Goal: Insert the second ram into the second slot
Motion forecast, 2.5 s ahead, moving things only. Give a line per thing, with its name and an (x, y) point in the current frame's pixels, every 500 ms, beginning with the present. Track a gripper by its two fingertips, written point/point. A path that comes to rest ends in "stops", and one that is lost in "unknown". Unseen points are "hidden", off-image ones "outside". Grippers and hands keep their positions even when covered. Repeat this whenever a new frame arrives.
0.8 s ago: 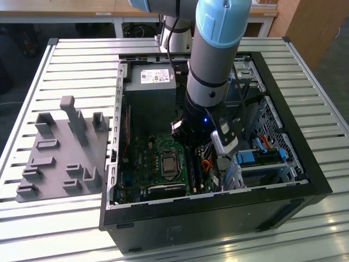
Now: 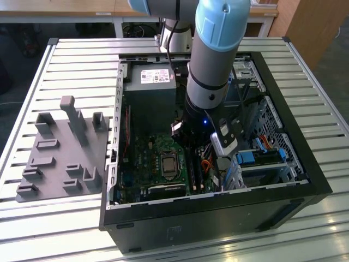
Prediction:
robot gripper: (190, 160)/(194, 160) (190, 159)/(194, 159) (190, 158)/(194, 158) (190, 157)/(194, 156) (190, 155)/(194, 154) (190, 153)/(194, 152)

